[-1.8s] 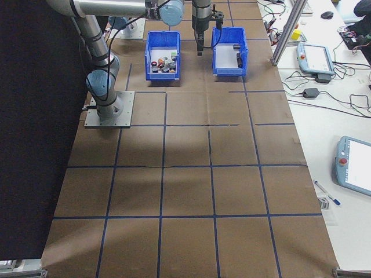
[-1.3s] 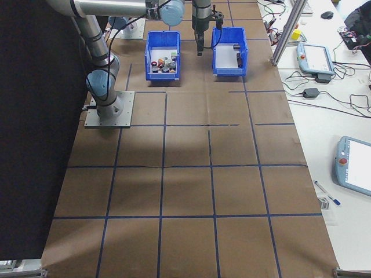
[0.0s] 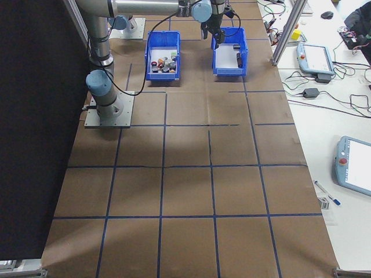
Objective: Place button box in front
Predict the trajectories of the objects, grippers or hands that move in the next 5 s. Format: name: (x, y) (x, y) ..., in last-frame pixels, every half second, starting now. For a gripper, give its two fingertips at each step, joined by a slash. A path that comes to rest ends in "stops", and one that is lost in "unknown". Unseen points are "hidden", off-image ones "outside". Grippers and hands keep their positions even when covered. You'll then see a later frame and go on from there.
blue bin with coloured buttons: (163, 56) (163, 56) (163, 56) (163, 56) (163, 56) (163, 56) (163, 56) (164, 55) (168, 52) (173, 50) (194, 48)
blue bin with black parts: (230, 52) (230, 52) (230, 52) (230, 52) (230, 52) (238, 54) (249, 56) (252, 62) (241, 74) (230, 86) (222, 90)
right gripper: (217, 46)/(205, 39) (226, 34)/(209, 32) (225, 36)/(209, 34) (224, 39)/(209, 38) (222, 43)/(208, 42) (228, 44)/(217, 43) (235, 45)/(228, 45) (236, 49)/(232, 49) (224, 61)/(220, 61) (212, 72)/(209, 72) (203, 77)/(200, 77)
left gripper: outside outside outside outside (162, 32)/(146, 32) (159, 37)/(144, 37) (155, 43)/(141, 43) (154, 46)/(141, 46) (157, 42)/(148, 42) (160, 39)/(155, 39) (180, 38)/(177, 38)

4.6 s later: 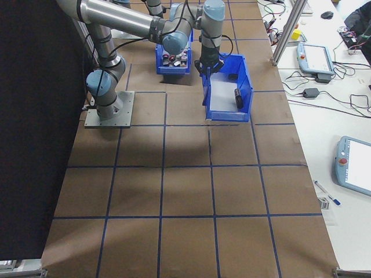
blue bin with coloured buttons: (173, 49) (199, 48) (223, 46) (228, 49) (230, 52) stops
blue bin with black parts: (228, 88) (221, 90) (214, 92) (213, 94) (212, 95) (210, 95) (204, 95) (198, 95) (191, 92) (185, 81) (183, 64)
right gripper: (210, 74)/(206, 74) (202, 77)/(198, 77) (194, 81)/(191, 81) (193, 83)/(190, 83) (193, 84)/(190, 84) (192, 85)/(188, 85) (186, 84)/(183, 84) (181, 83)/(177, 83) (175, 80)/(171, 80) (168, 69)/(165, 69) (166, 55)/(162, 55)
left gripper: (160, 38)/(157, 38) (185, 38)/(182, 38) (209, 37)/(205, 37) (213, 40)/(209, 40) (217, 43)/(210, 43) (221, 45)/(210, 45) outside outside outside outside outside

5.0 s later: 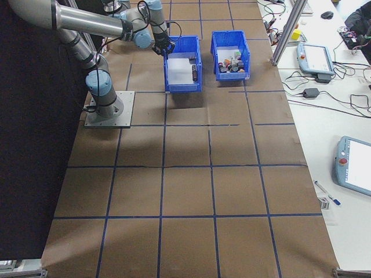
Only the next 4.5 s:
right gripper: (166, 55)/(162, 55) (165, 53)/(161, 53) (164, 50)/(160, 50) (170, 51)/(164, 49) (180, 51)/(169, 48) (189, 52)/(175, 48) (193, 53)/(182, 48) (196, 54)/(190, 49) (198, 56)/(198, 50) (199, 55)/(200, 49)

